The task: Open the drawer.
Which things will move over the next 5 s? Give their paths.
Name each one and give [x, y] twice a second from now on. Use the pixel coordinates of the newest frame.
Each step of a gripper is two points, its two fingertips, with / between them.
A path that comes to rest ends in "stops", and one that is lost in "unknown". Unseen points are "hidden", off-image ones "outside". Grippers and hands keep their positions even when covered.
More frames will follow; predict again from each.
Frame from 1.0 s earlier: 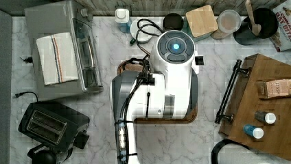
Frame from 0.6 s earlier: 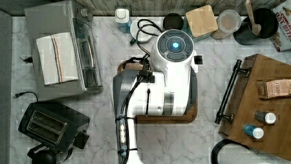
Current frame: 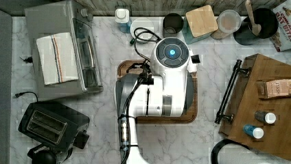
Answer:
wooden drawer with black handle: [262, 104] [262, 104] [262, 104] [262, 104] [262, 104] [262, 104] [262, 104] [262, 104] [262, 104] [259, 103] [246, 98]
gripper: [171, 81]/[153, 69] [188, 83]/[170, 71] [228, 95]/[211, 81] [244, 94]/[226, 82] [241, 91]/[222, 82] [236, 93]/[218, 85] [233, 91]/[216, 83] [229, 93]/[213, 85] [230, 93]/[213, 84] [227, 91]/[211, 82] [215, 87]/[200, 77]

